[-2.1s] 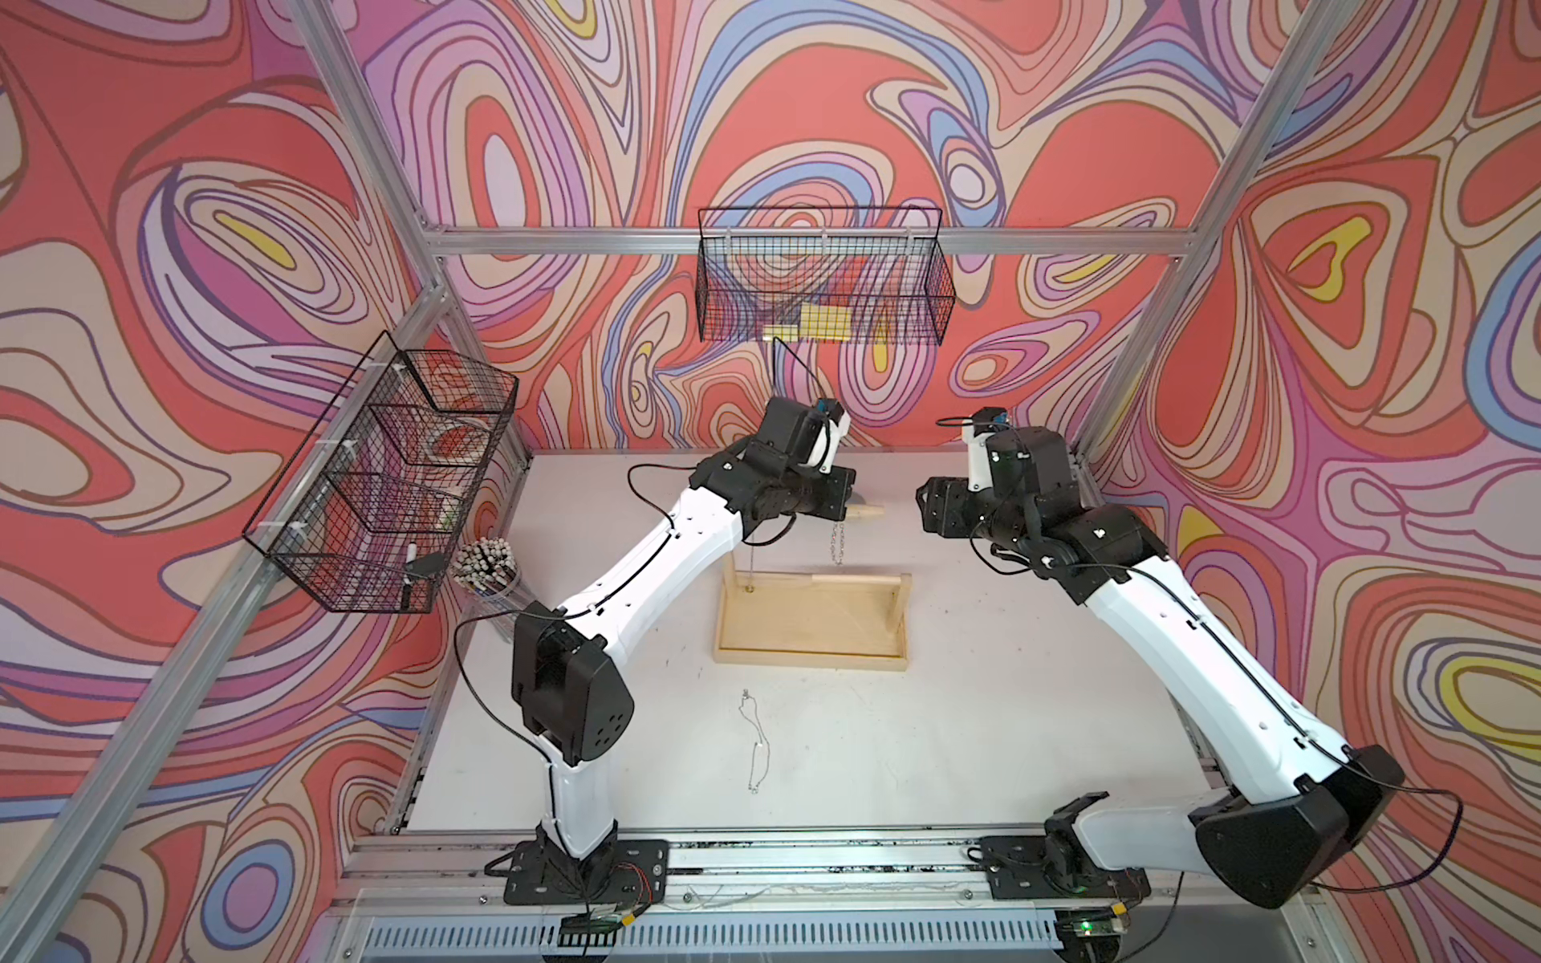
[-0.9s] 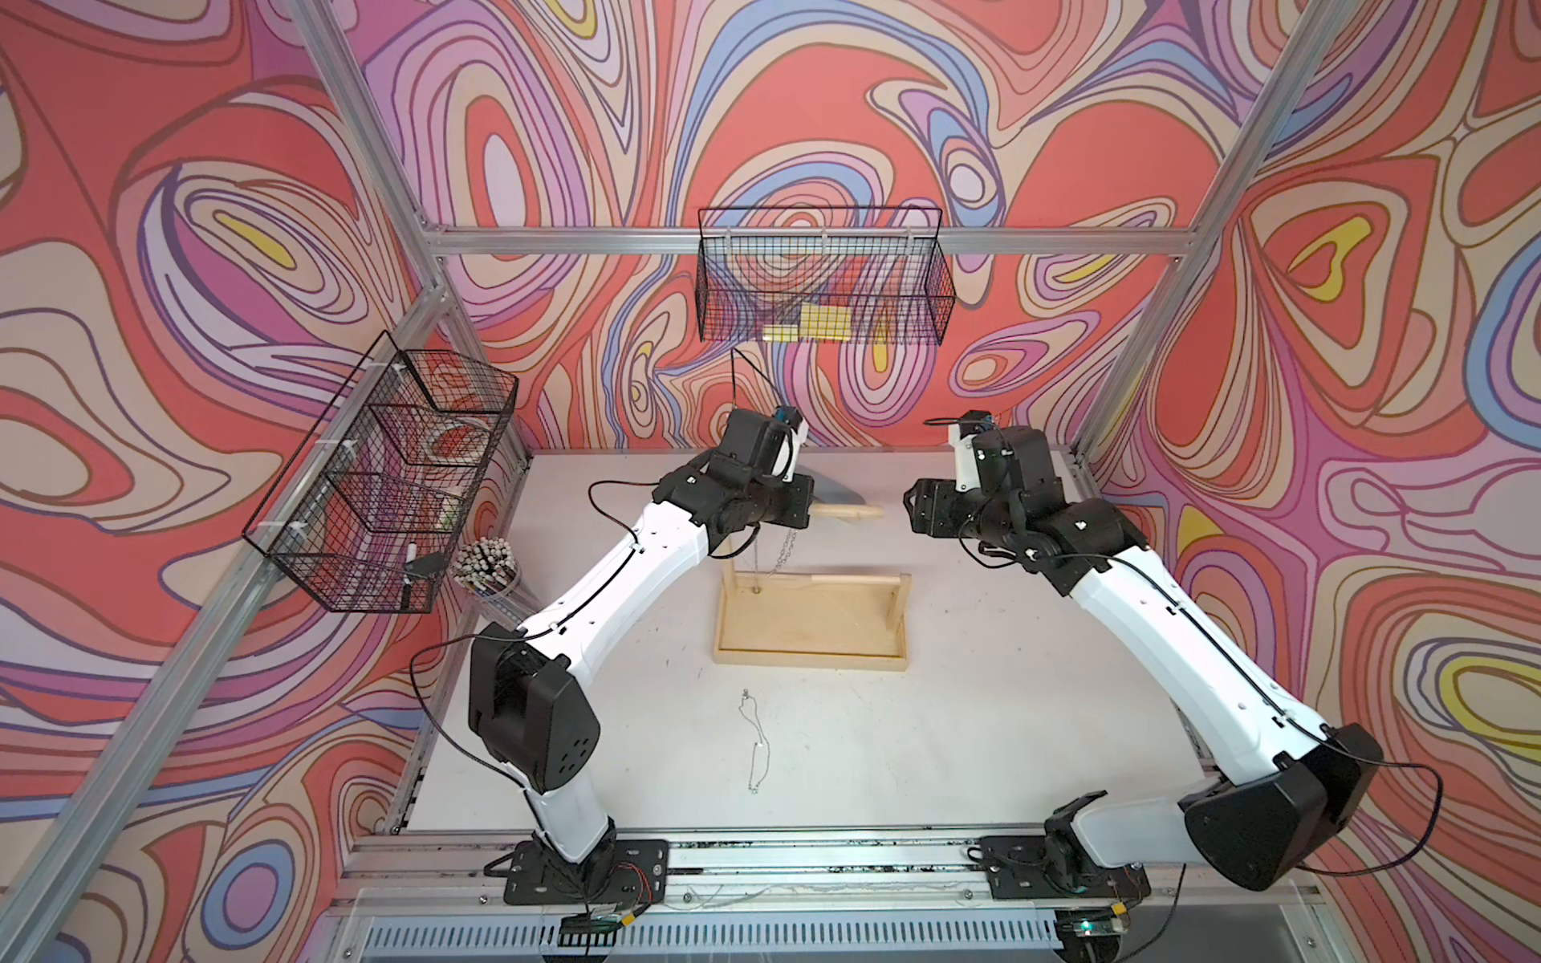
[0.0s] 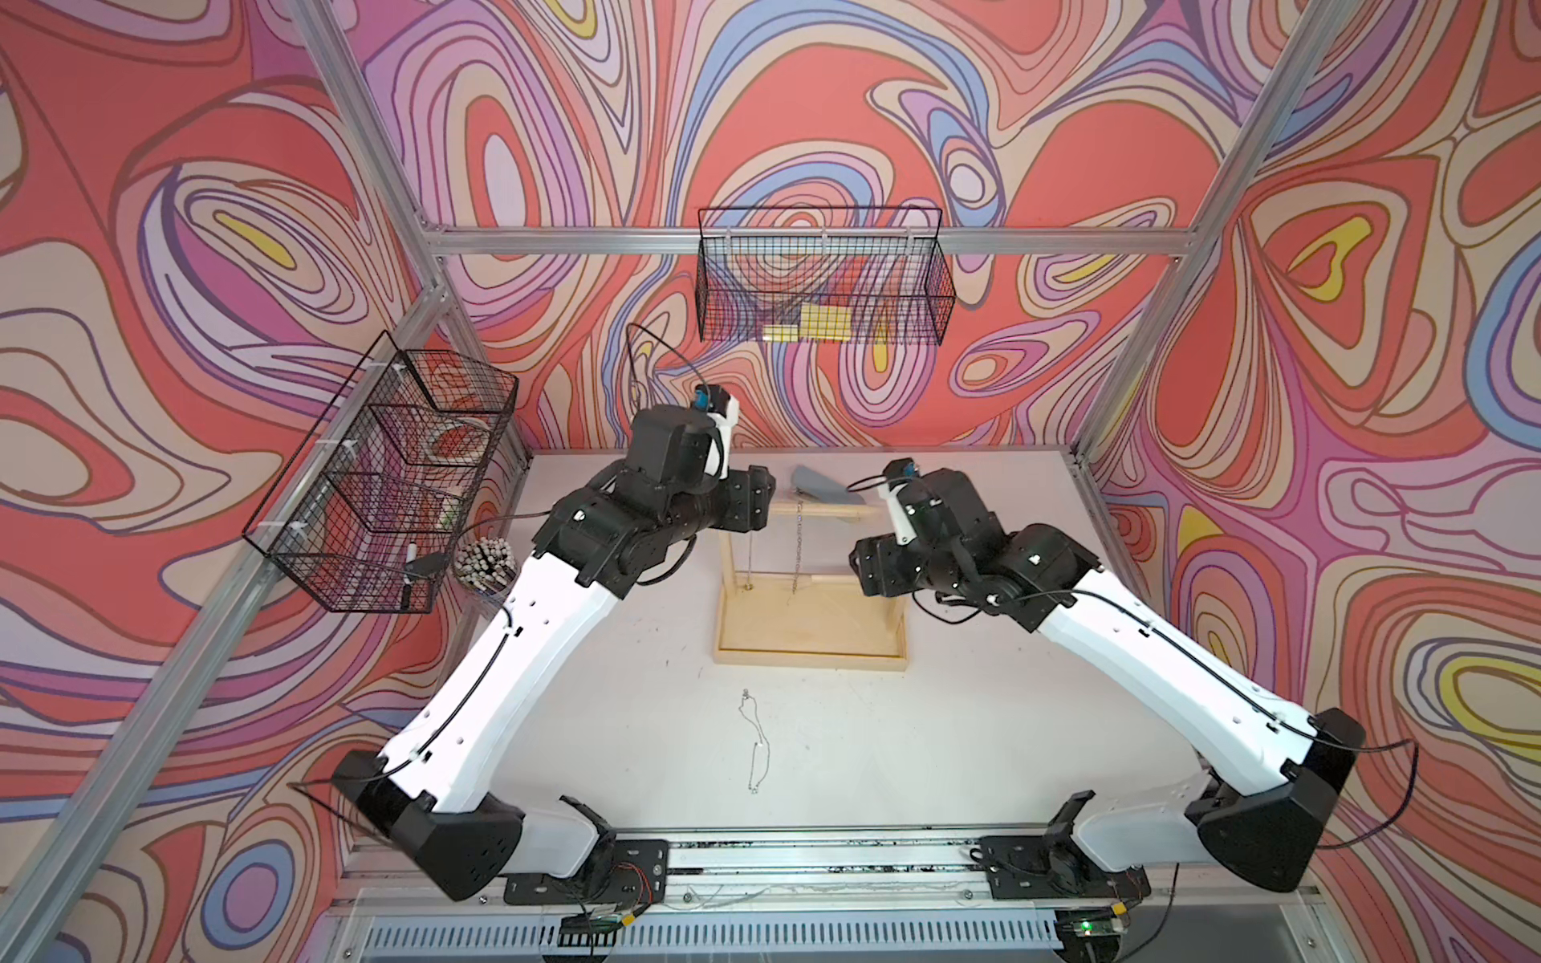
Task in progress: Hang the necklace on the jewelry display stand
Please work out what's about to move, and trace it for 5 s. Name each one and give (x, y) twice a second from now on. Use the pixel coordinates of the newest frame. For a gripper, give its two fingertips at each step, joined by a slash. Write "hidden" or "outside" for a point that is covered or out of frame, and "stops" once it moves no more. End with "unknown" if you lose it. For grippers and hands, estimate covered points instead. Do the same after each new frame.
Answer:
robot's left gripper: (725, 479)/(773, 484) (610, 626)/(657, 616) (598, 645)/(645, 632) (601, 642)/(648, 628) (598, 641)/(644, 627) (598, 644)/(644, 630) (593, 648)/(640, 633) (597, 678)/(641, 660) stops
robot's right gripper: (852, 559)/(901, 549) (786, 693)/(816, 679) (746, 703)/(766, 693) (738, 703)/(756, 695) (748, 701)/(750, 700) (747, 681)/(749, 680) (745, 680)/(746, 679) (750, 661)/(751, 661) (745, 670)/(765, 661) (749, 708)/(770, 696) (746, 709)/(767, 697)

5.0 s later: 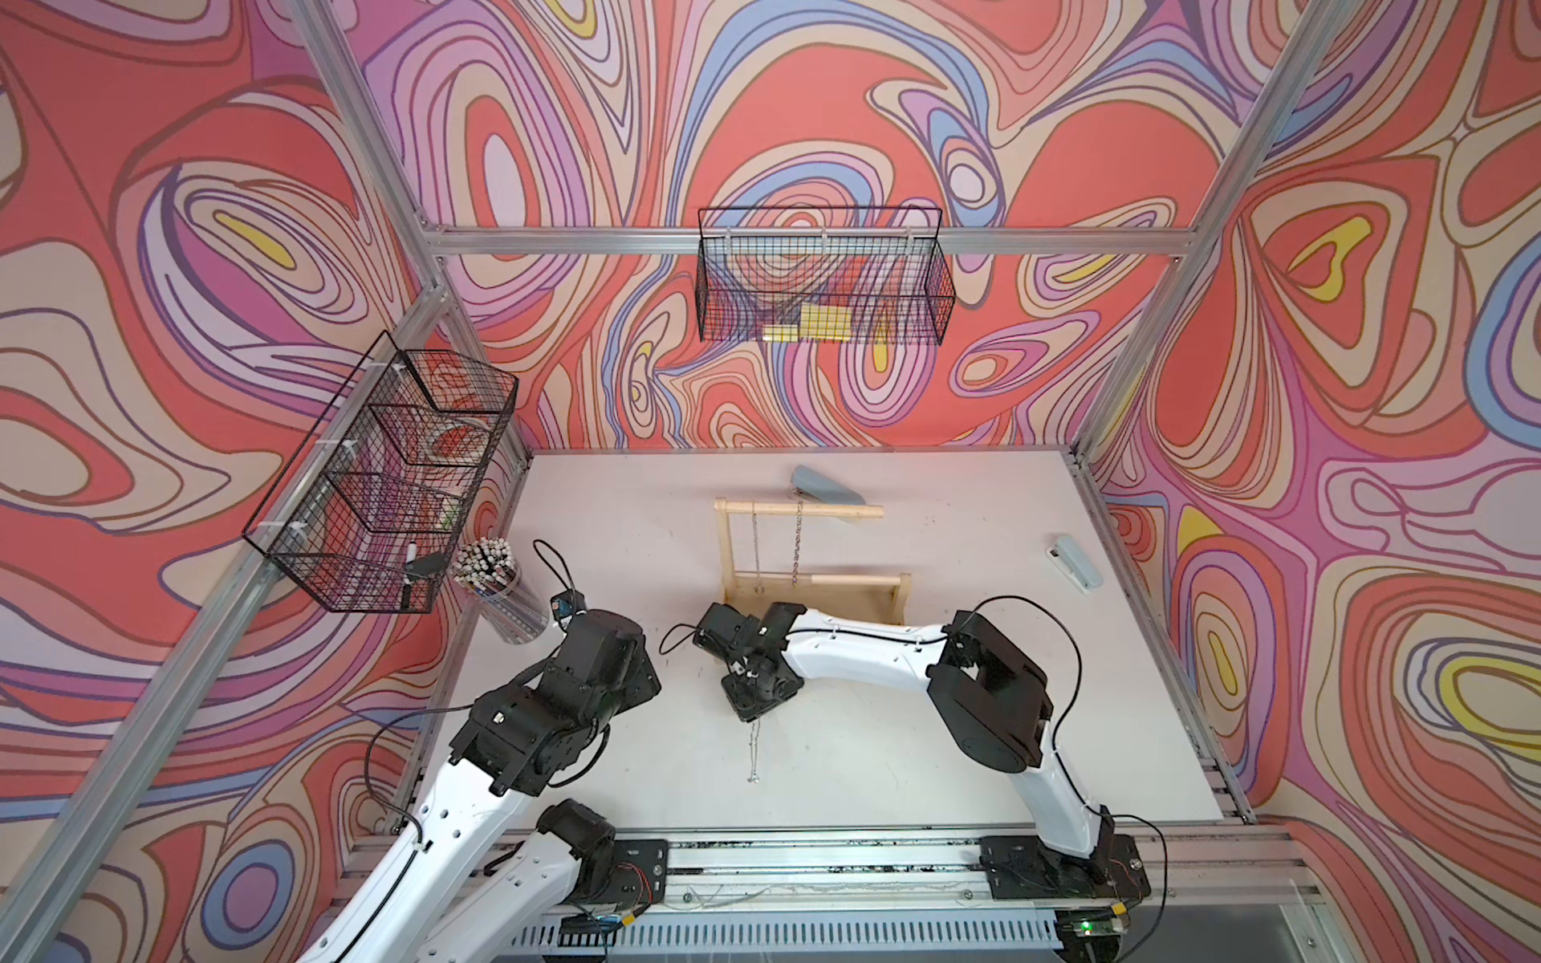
thin silver necklace: (754, 734) (754, 734) (754, 734) (754, 734) (754, 734) (754, 734) (754, 732) (746, 665) (743, 634) (742, 619) (750, 617)
robot's left gripper: (604, 676)/(646, 657) (602, 676)/(645, 656) (598, 674)/(641, 655) (598, 674)/(641, 654) (597, 674)/(640, 654) (597, 674)/(640, 654) (597, 674)/(640, 655) (607, 668)/(649, 651) (678, 634)/(714, 629) (711, 606)/(743, 608) (718, 597)/(750, 600)
robot's right gripper: (746, 709)/(767, 697) (754, 701)/(755, 700) (754, 688)/(755, 687) (741, 692)/(760, 682) (747, 704)/(763, 695) (751, 701)/(753, 700) (753, 685)/(754, 685) (743, 638)/(744, 638) (742, 578)/(743, 578) (750, 584)/(751, 583) (755, 579)/(756, 578)

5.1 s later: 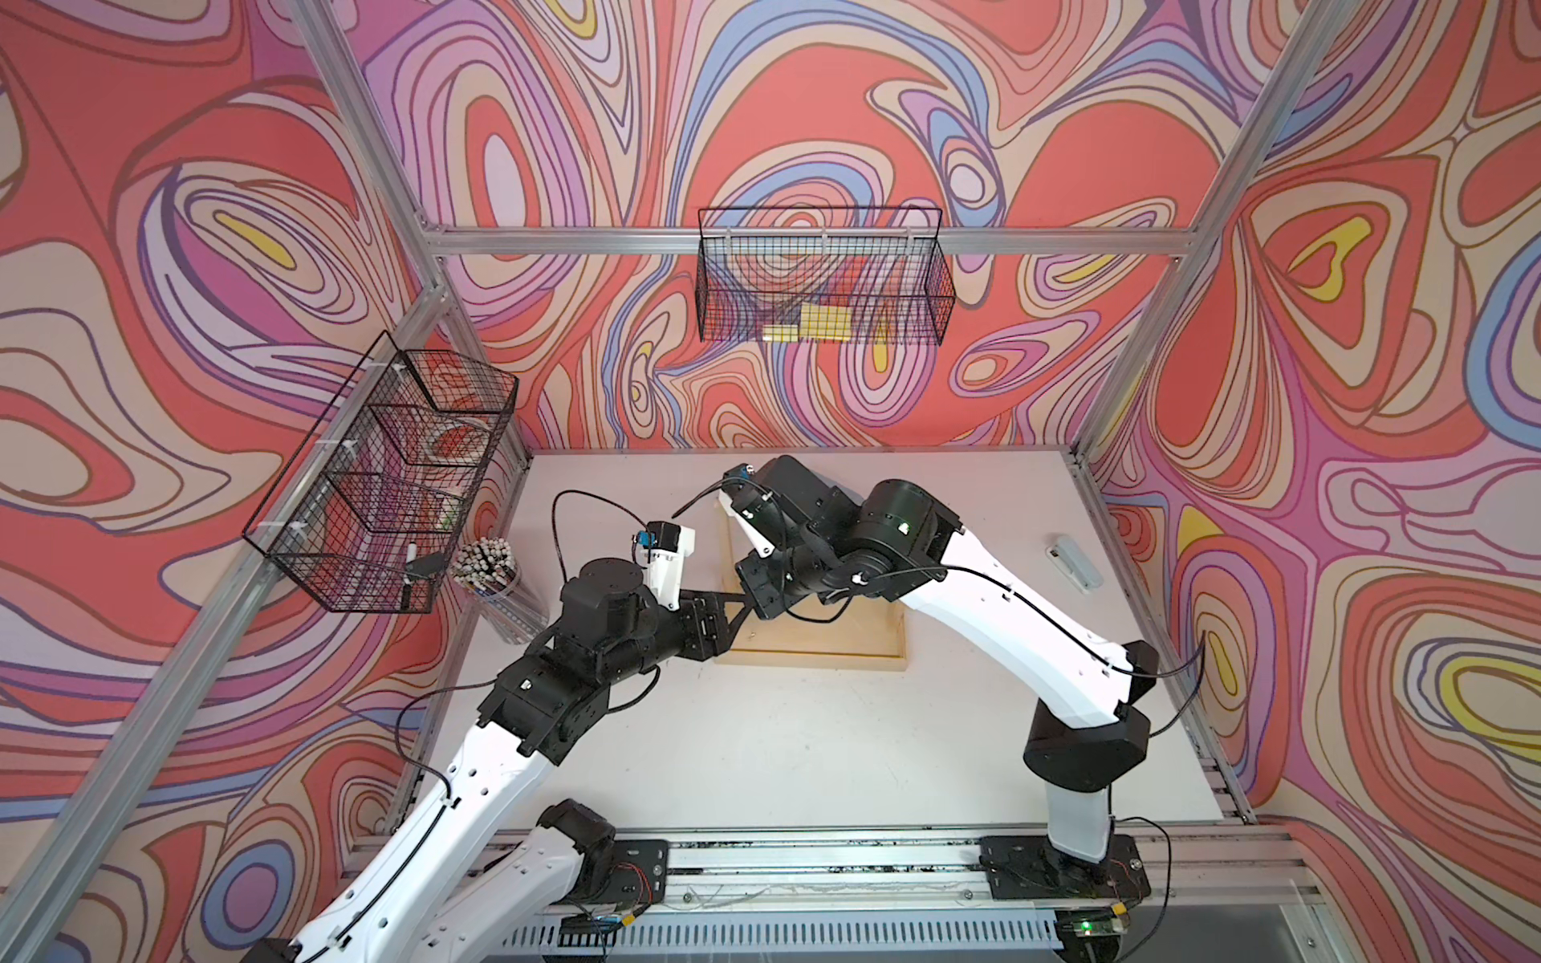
robot's left gripper: (720, 597)/(752, 601) (721, 593)/(753, 596) (724, 589)/(757, 591) (730, 585)/(762, 587) (743, 579)/(774, 582) (765, 586)/(781, 589) (776, 582)/(777, 582) (766, 573)/(767, 573) stops
robot's right gripper: (754, 578)/(755, 577) (754, 581)/(755, 580) (756, 579)/(757, 578) (756, 580)/(757, 580) (759, 580)/(760, 579) (760, 576)/(762, 575) (763, 580)/(764, 580) (779, 586)/(795, 577) (772, 593)/(795, 580) (757, 594)/(778, 581) (752, 596)/(772, 584)

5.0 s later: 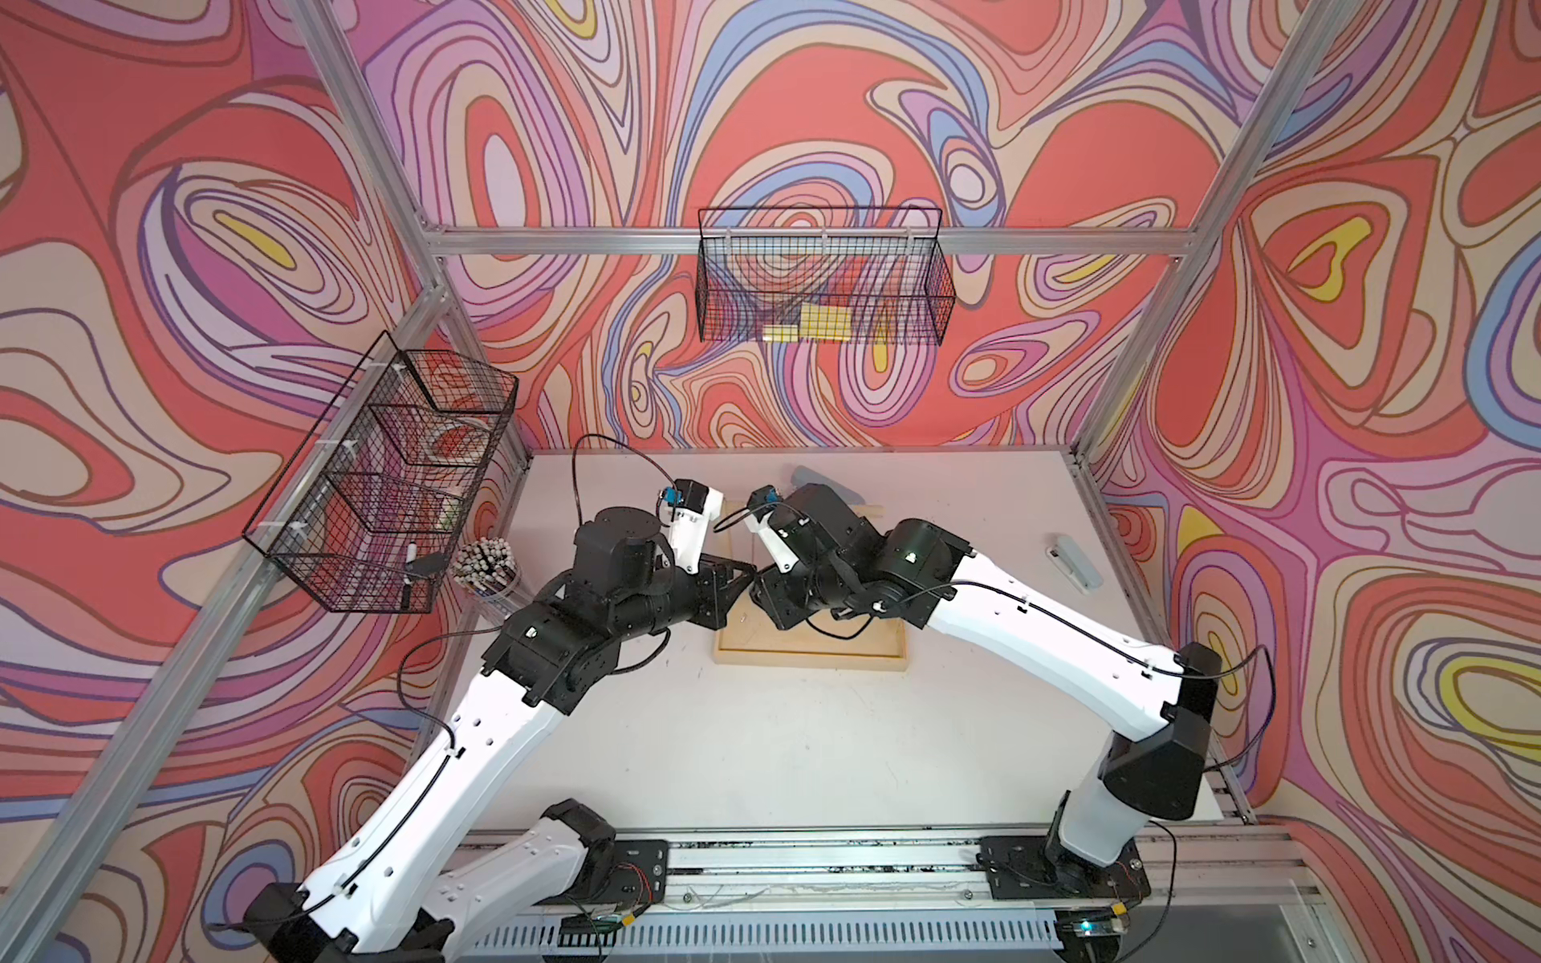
thin silver necklace: (756, 607) (756, 604) (761, 600) (768, 598) (776, 595) (811, 580) (852, 562) (874, 544) (868, 542) (854, 543) (842, 544)
robot's left gripper: (756, 572)/(756, 572) (758, 575)/(759, 575) (754, 577)/(755, 577) (753, 579)/(754, 579) (757, 571)/(758, 572) (803, 558)/(804, 558) (847, 537)/(848, 537) (871, 522)/(871, 522) (872, 520)/(873, 520) (852, 529)/(852, 529) (836, 550)/(837, 550)
robot's right gripper: (752, 596)/(772, 584) (744, 566)/(763, 558) (739, 567)/(751, 562) (747, 563)/(747, 562) (787, 534)/(788, 533) (834, 508)/(835, 508) (880, 485)/(881, 485) (904, 481)/(906, 481) (893, 480)/(895, 480) (866, 475)/(867, 475) (851, 488)/(852, 488)

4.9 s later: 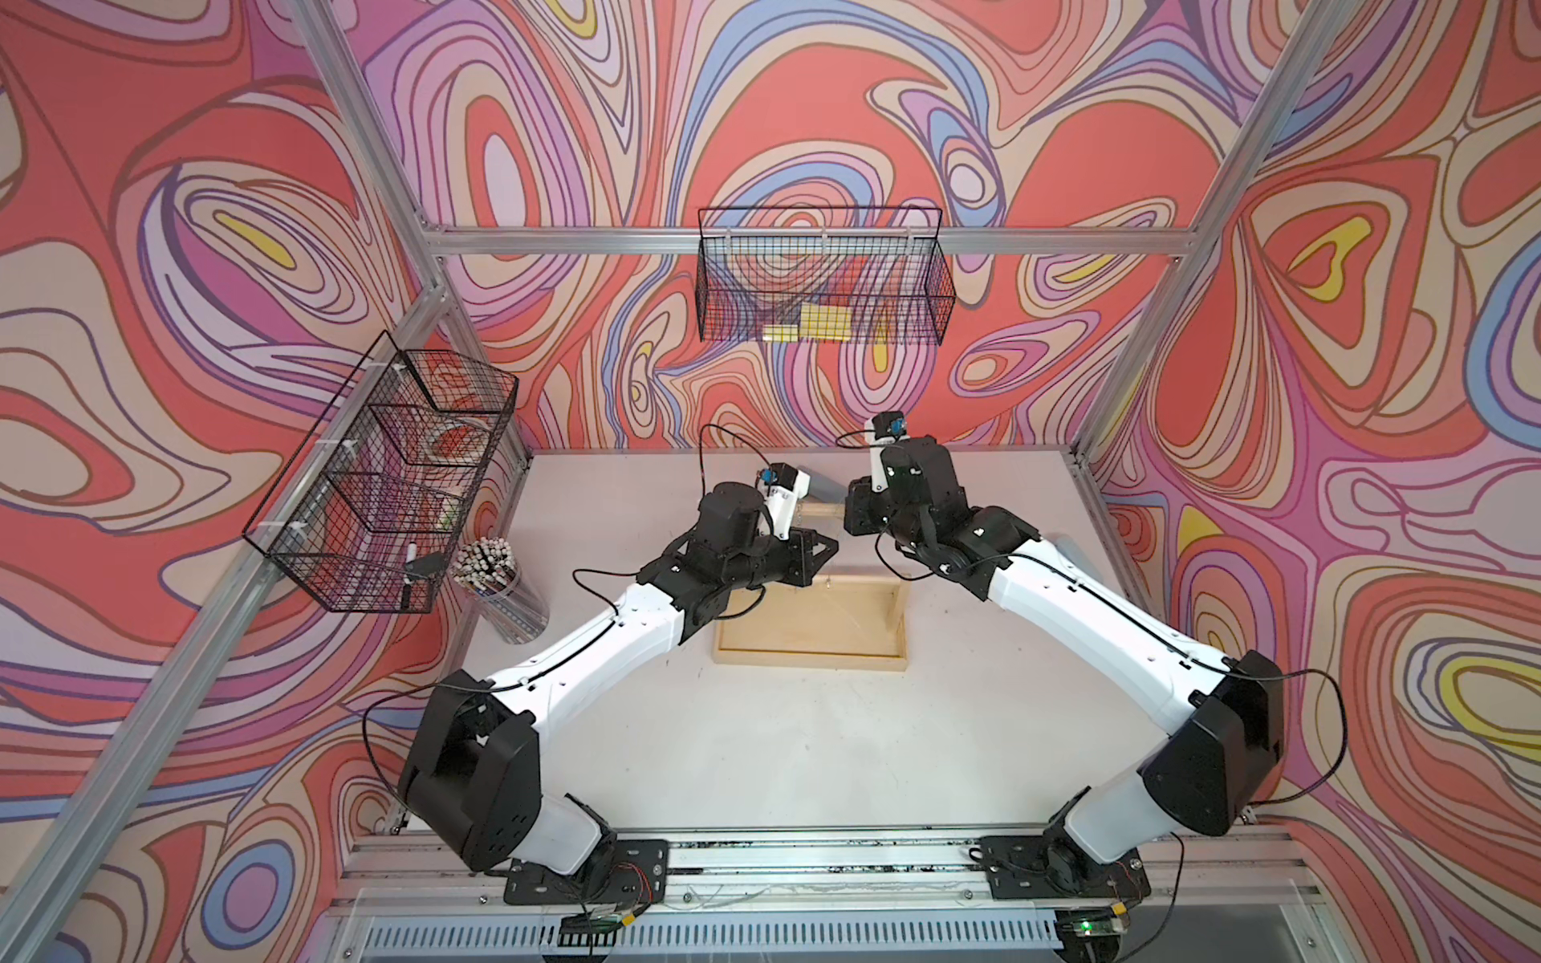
robot's left gripper: (837, 547)/(838, 547) (836, 553)/(837, 553) (831, 536)/(831, 537) (825, 539)/(826, 539) (825, 530)/(826, 530) (822, 519)/(823, 519) (822, 538)/(824, 538) (806, 536)/(836, 538) (777, 524)/(812, 526) (761, 540)/(798, 541) (711, 547)/(760, 544)

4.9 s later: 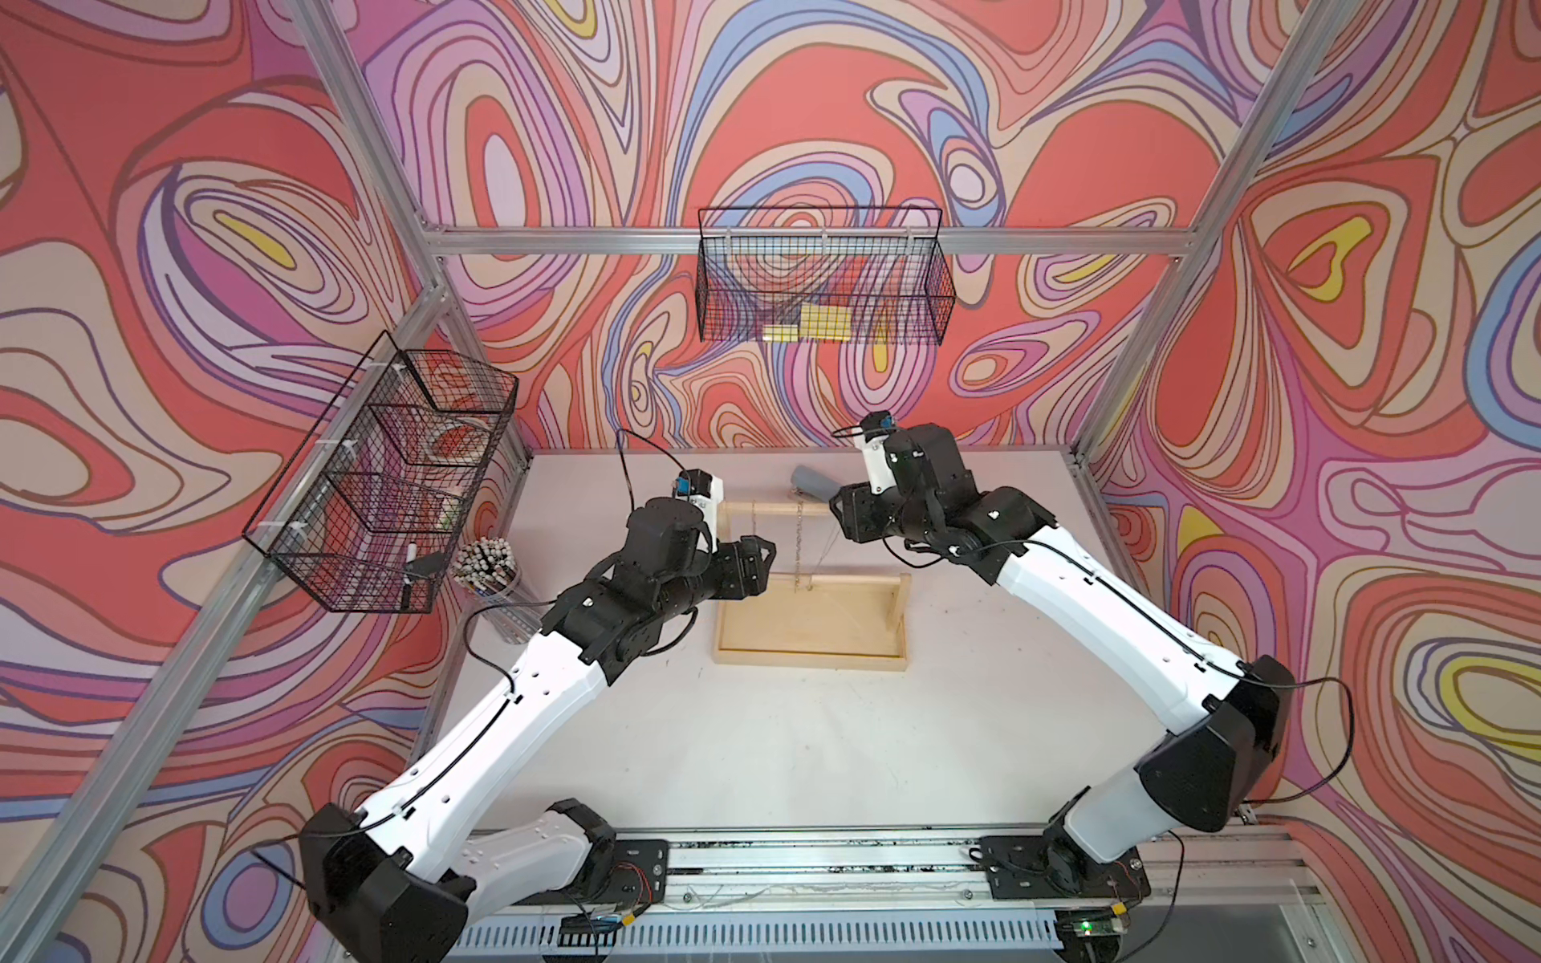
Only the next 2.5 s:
robot's left gripper: (728, 550)/(774, 548) (661, 551)/(728, 551) (597, 598)/(661, 592) (587, 605)/(645, 600) (595, 592)/(652, 591) (586, 580)/(644, 576)
robot's right gripper: (831, 504)/(862, 497) (885, 486)/(949, 475) (963, 513)/(1028, 515) (971, 566)/(1026, 570) (994, 547)/(1044, 556) (987, 549)/(1043, 559)

